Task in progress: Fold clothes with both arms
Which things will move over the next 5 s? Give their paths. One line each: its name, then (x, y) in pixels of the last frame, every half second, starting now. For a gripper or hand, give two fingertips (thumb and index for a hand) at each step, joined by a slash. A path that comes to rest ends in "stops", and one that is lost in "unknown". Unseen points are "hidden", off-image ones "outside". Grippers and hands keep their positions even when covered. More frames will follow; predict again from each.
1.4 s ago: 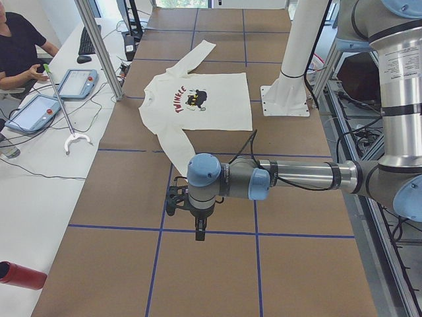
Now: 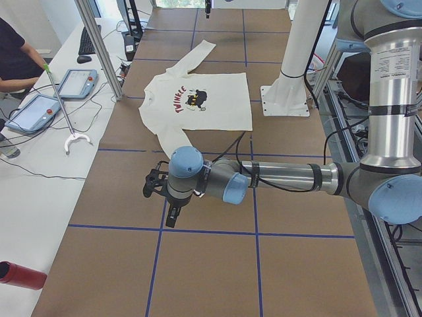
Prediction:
robot's left gripper: (172, 222)/(179, 200) (171, 220)/(179, 198) (165, 226)/(173, 204) (165, 226)/(173, 204) (164, 225)/(173, 203) (164, 225)/(173, 203) (165, 226)/(173, 204) (163, 225)/(172, 203) (162, 224)/(171, 202) stops
robot's right gripper: (208, 18)/(207, 13) (209, 34)/(209, 28) (209, 42)/(209, 36) (208, 45)/(208, 39) (209, 45)/(209, 39) (211, 46)/(211, 40) (210, 46)/(210, 42) (210, 46)/(210, 44) (209, 45)/(209, 45) (204, 44)/(204, 44) (183, 49)/(183, 49)

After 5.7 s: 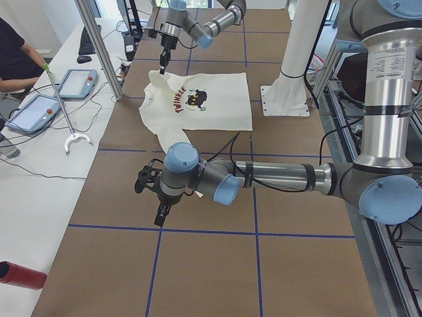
robot's left gripper: (160, 222)/(169, 200) (161, 222)/(169, 200) (161, 222)/(170, 200) (167, 207)/(171, 187) (190, 190)/(187, 172) (202, 191)/(194, 174) (208, 194)/(200, 178) (210, 194)/(203, 180) (209, 193)/(204, 183) (206, 175)/(206, 174) (196, 142)/(196, 141)
robot's right gripper: (162, 73)/(162, 73) (169, 94)/(170, 94) (171, 105)/(173, 102) (175, 98)/(178, 91) (182, 72)/(184, 64) (187, 57)/(188, 49) (188, 55)/(189, 48) (188, 55)/(189, 48) (188, 55)/(189, 47) (189, 54)/(190, 46) (196, 44)/(196, 36)

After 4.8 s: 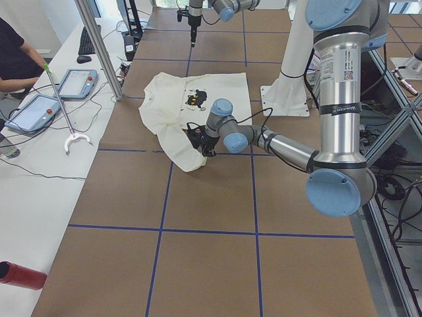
robot's left gripper: (202, 155)/(202, 155) (182, 102)/(182, 101) (167, 64)/(166, 63) (167, 67)/(166, 66) (173, 71)/(173, 69) (175, 76)/(173, 64) (183, 84)/(182, 72) (198, 94)/(199, 81) (206, 93)/(208, 79) stops
robot's right gripper: (193, 47)/(194, 40) (199, 36)/(199, 28) (201, 30)/(200, 23) (201, 30)/(200, 23) (199, 32)/(199, 25) (199, 33)/(199, 26) (201, 42)/(202, 36) (218, 62)/(219, 56) (235, 75)/(237, 69) (239, 78)/(240, 71) (240, 78)/(242, 72)

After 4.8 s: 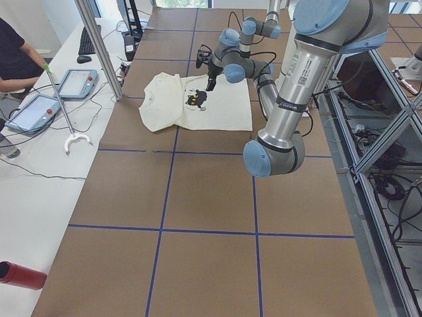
robot's left gripper: (207, 91)/(209, 76) (207, 90)/(209, 76) (208, 90)/(209, 76) (208, 91)/(210, 77) (229, 105)/(226, 91) (248, 121)/(243, 109) (249, 131)/(244, 120) (251, 134)/(245, 124) (250, 133)/(247, 127) (249, 131)/(248, 128) (249, 127)/(249, 127)
robot's right gripper: (240, 78)/(241, 72) (242, 78)/(243, 73) (243, 78)/(244, 74) (243, 75)/(243, 75) (242, 72)/(242, 72) (241, 71)/(241, 70) stops

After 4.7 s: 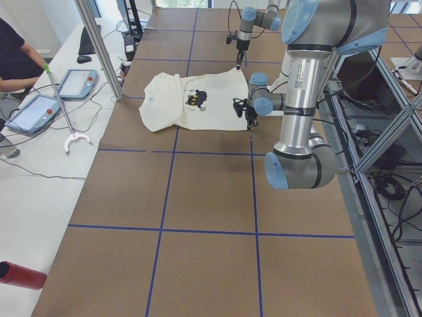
cream long-sleeved printed shirt: (194, 101) (200, 99) (207, 97) (213, 97) (220, 97) (212, 98) (205, 98) (202, 99) stops
robot's left gripper: (249, 129)/(249, 128) (249, 124)/(249, 124) (257, 108)/(257, 108) (274, 93)/(274, 93) (268, 93)/(268, 93) (244, 89)/(244, 89) (214, 94)/(214, 94) (195, 107)/(195, 107) (190, 116)/(190, 115) (186, 113)/(186, 112) (185, 115)/(184, 112)
robot's right gripper: (238, 70)/(238, 70) (238, 69)/(238, 68) (248, 60)/(248, 60) (266, 48)/(266, 48) (255, 50)/(255, 50) (233, 46)/(233, 46) (209, 48)/(209, 48) (189, 56)/(189, 56) (182, 59)/(182, 59) (182, 63)/(182, 63) (182, 66)/(183, 64)

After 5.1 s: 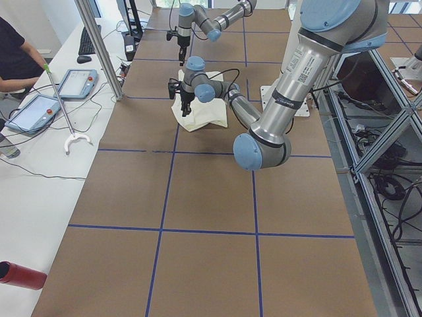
cream long-sleeved printed shirt: (200, 101) (200, 101) (200, 101) (200, 101) (200, 101) (202, 100) (214, 94) (226, 88) (231, 86) stops
human hand on the left: (38, 78)/(35, 83) (38, 78)/(35, 83) (38, 78)/(35, 83) (40, 74)/(38, 79) (41, 71)/(41, 75) (42, 68)/(44, 72) (42, 69)/(44, 73) (42, 70)/(43, 74) (41, 72)/(42, 75) (41, 73)/(40, 77) (40, 74)/(39, 79)
robot's left gripper: (184, 117)/(183, 111) (184, 114)/(182, 102) (186, 109)/(184, 95) (188, 106)/(185, 92) (188, 105)/(186, 92) (188, 105)/(186, 91) (188, 104)/(186, 90) (189, 103)/(187, 89) (208, 107)/(203, 94) (234, 111)/(228, 100) (242, 112)/(237, 102)
robot's right gripper: (182, 66)/(183, 64) (195, 68)/(196, 62) (215, 73)/(216, 67) (219, 75)/(220, 69) (222, 77)/(222, 74) (223, 75)/(223, 75) (238, 71)/(238, 71) (269, 70)/(269, 70) (265, 69)/(265, 66) (249, 62)/(251, 58) (247, 61)/(248, 57)

